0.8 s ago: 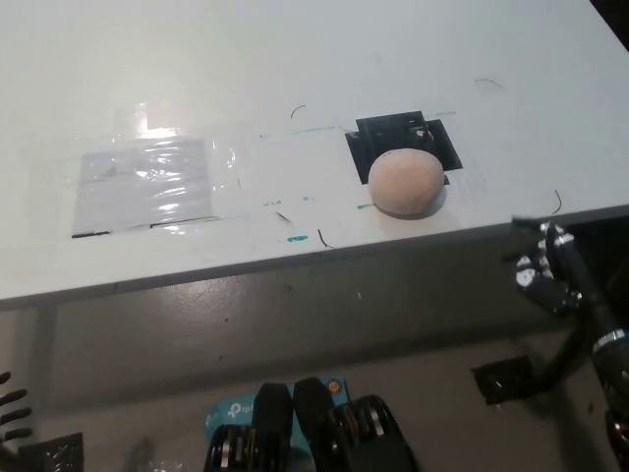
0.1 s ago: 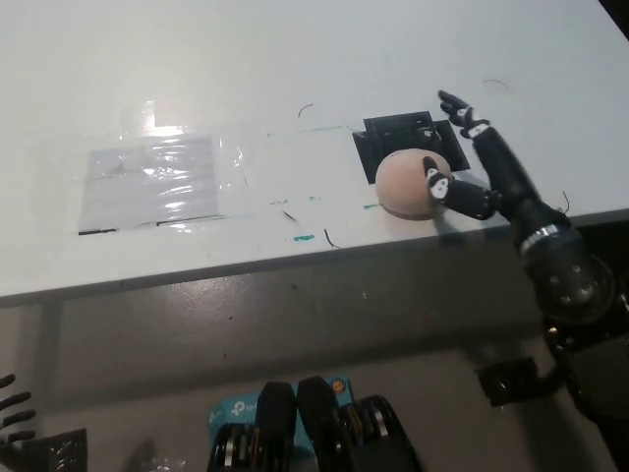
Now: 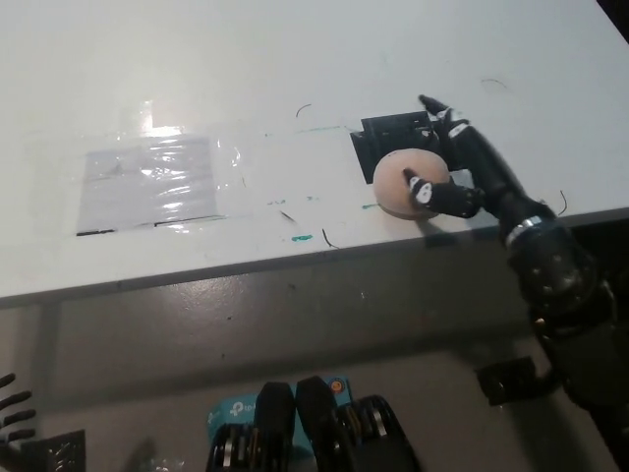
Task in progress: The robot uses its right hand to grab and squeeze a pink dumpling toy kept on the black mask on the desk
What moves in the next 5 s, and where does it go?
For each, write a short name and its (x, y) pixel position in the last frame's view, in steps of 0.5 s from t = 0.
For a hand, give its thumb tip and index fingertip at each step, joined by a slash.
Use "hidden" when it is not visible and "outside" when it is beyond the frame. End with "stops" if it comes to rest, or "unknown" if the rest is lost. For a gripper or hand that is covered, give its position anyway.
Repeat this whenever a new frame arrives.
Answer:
pink dumpling toy: (410, 182) (409, 179) (407, 165) (399, 182) (414, 96) (415, 86) (401, 126) (390, 169) (388, 190) (406, 183) (407, 186)
left robot hand: (14, 377)/(30, 394) (11, 369)/(30, 385) (11, 365)/(30, 382) (9, 364)/(27, 381) (10, 362)/(28, 380) (7, 360)/(25, 376) stops
right robot hand: (406, 170)/(421, 96) (387, 191)/(418, 133) (389, 161)/(415, 122) (379, 164)/(404, 147) (397, 74)/(425, 56) (399, 62)/(428, 45) (384, 110)/(411, 89) (371, 158)/(391, 125) (366, 179)/(377, 132) (392, 165)/(405, 124) (460, 111)/(469, 56)

